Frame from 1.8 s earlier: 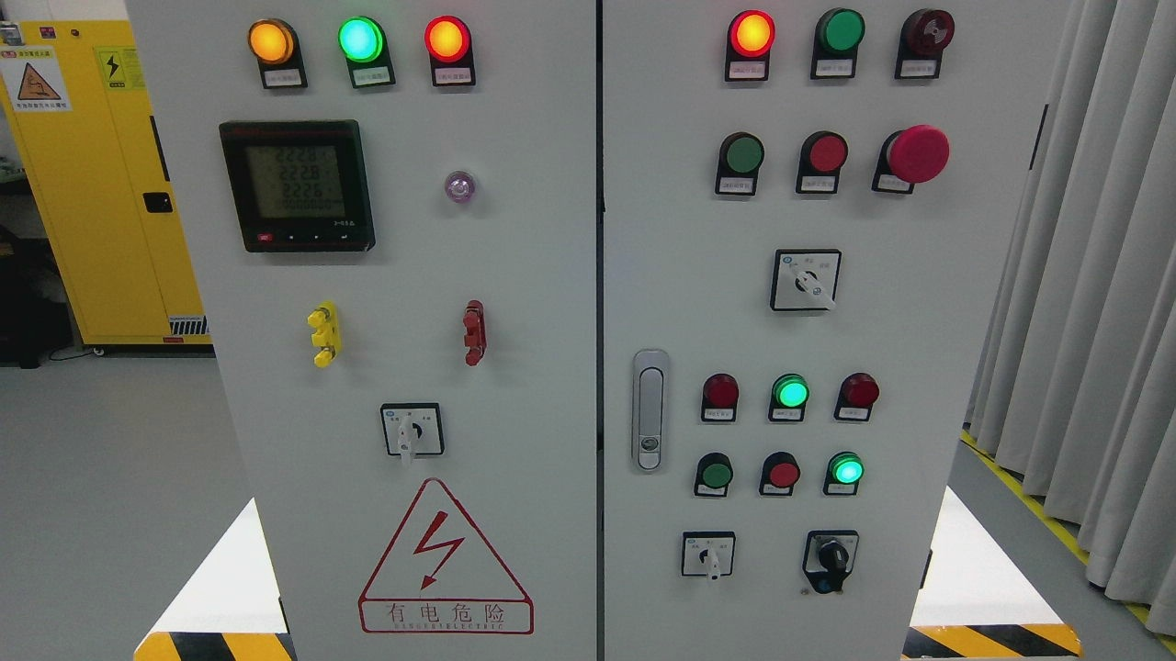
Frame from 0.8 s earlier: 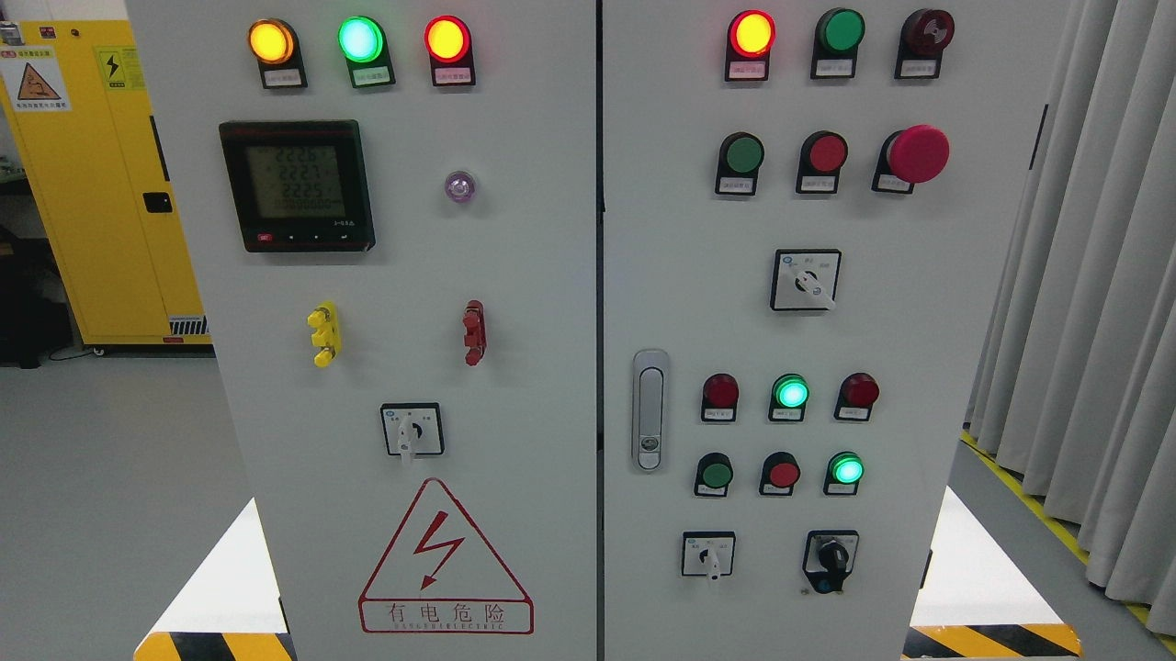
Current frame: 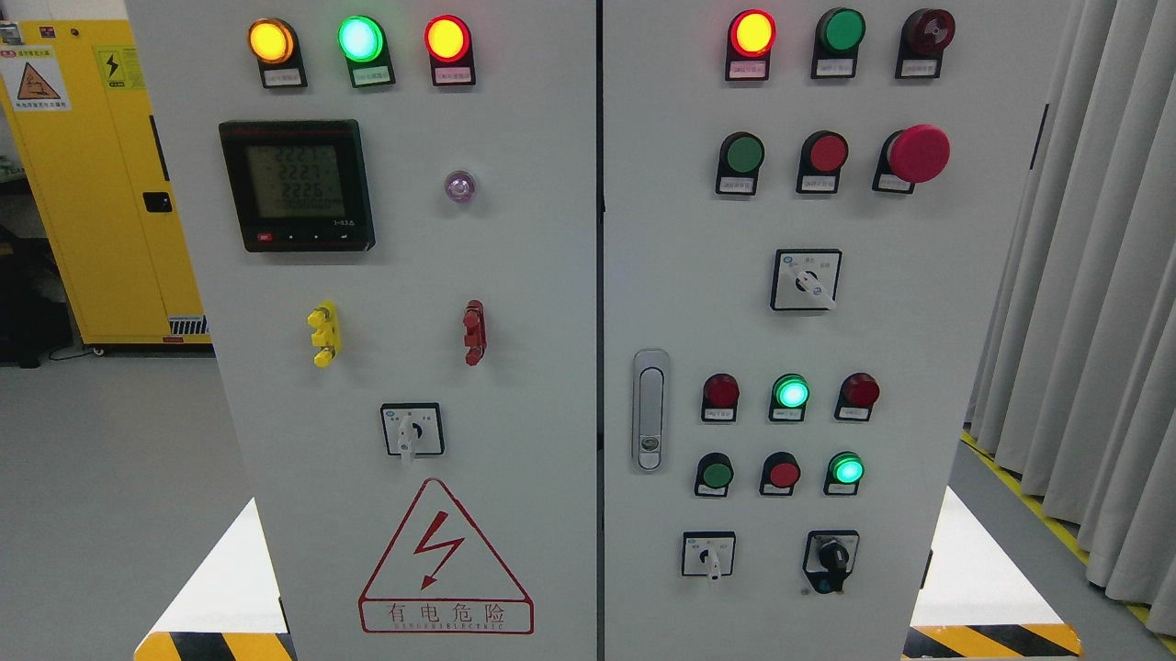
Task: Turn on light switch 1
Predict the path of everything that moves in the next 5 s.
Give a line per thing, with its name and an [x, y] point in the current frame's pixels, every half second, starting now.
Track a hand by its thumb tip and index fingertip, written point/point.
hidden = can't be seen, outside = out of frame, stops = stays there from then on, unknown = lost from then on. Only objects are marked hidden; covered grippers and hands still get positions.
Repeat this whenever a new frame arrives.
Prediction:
grey robot hand: outside outside outside outside outside [358, 586]/[344, 593] [366, 566]/[350, 574] [379, 533]/[361, 542] [392, 500]/[373, 510] [396, 481]/[376, 492] [398, 465]/[378, 477]

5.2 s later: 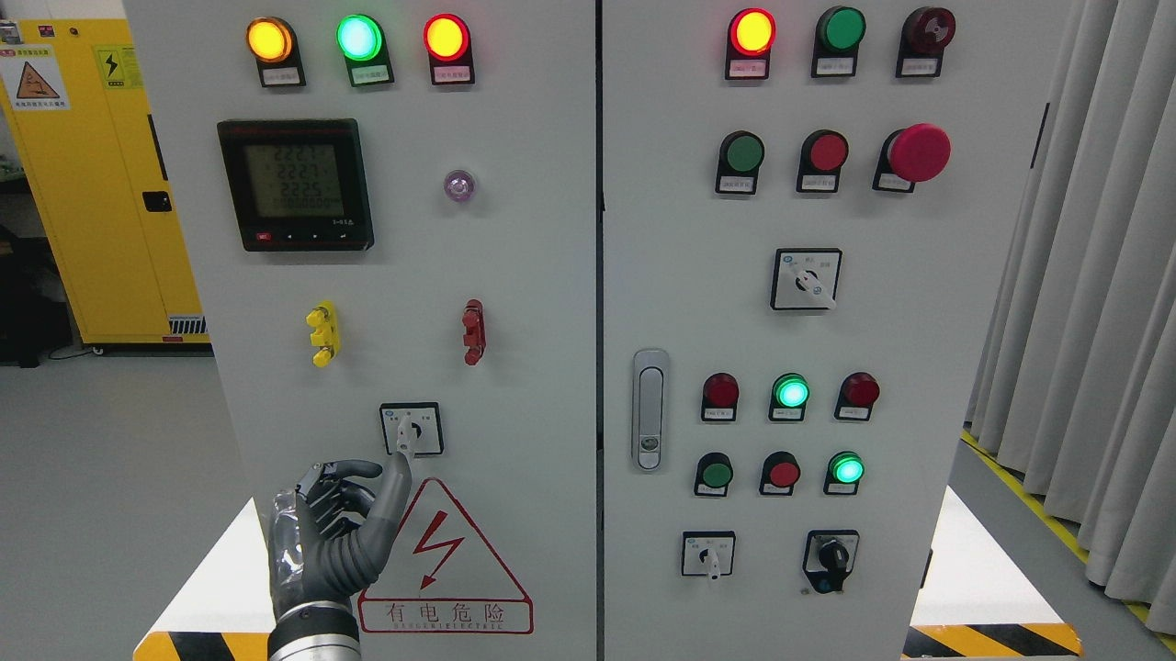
grey robot hand: [399, 457]/[379, 470] [405, 455]/[385, 468] [412, 449]/[392, 462] [417, 444]/[397, 457] [420, 439]/[397, 454] [422, 436]/[397, 452] [423, 434]/[397, 450] stops

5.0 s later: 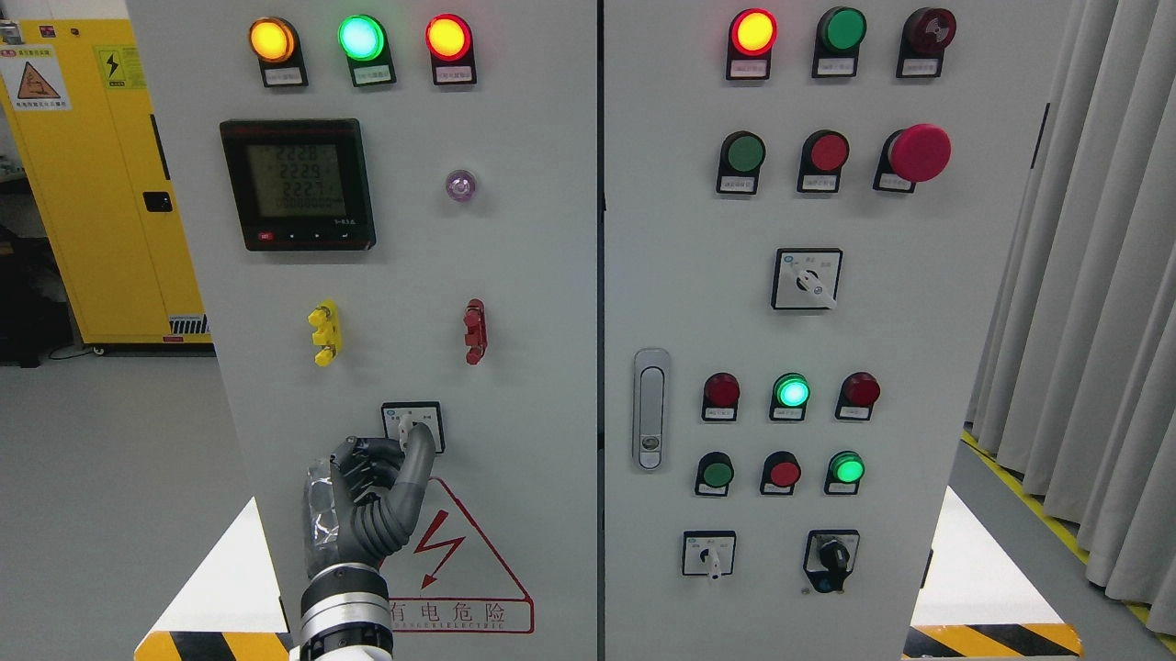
grey robot hand: [419, 426]/[401, 448] [418, 426]/[401, 448] [416, 425]/[400, 448] [413, 424]/[398, 448] [411, 424]/[395, 450] [410, 424]/[395, 450] [412, 424]/[397, 450] [422, 426]/[403, 453] [424, 420]/[402, 452] [415, 420]/[398, 452] [406, 447]/[388, 477]

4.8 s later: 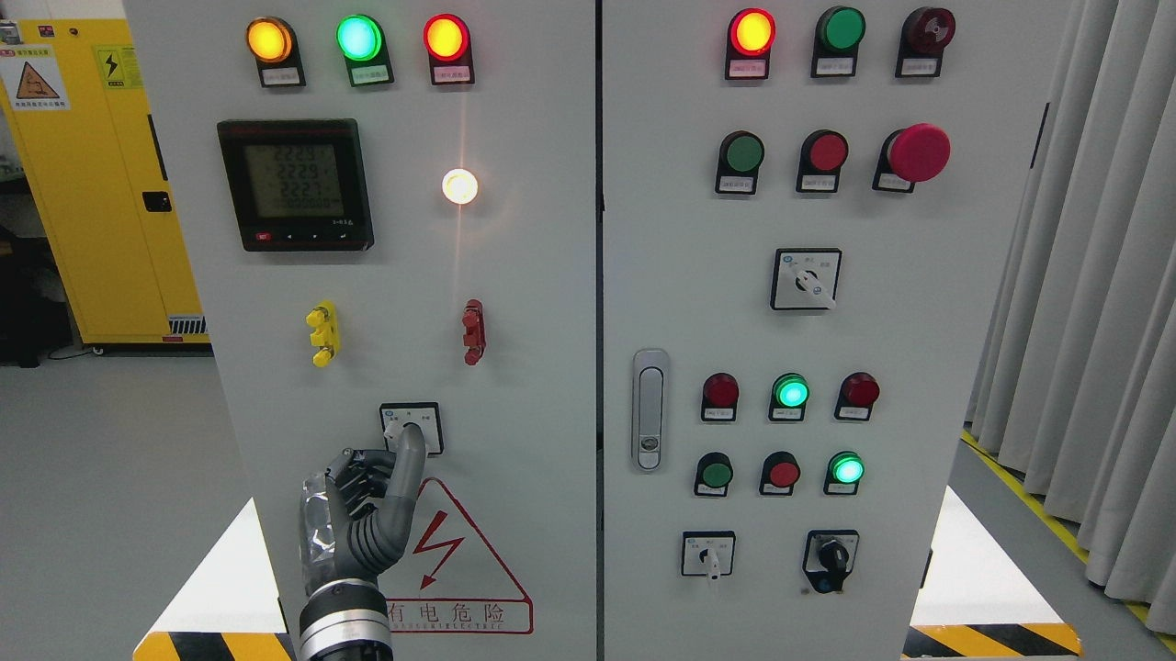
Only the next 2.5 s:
grey robot hand: [412, 426]/[393, 459] [397, 477]/[380, 503] outside outside outside outside

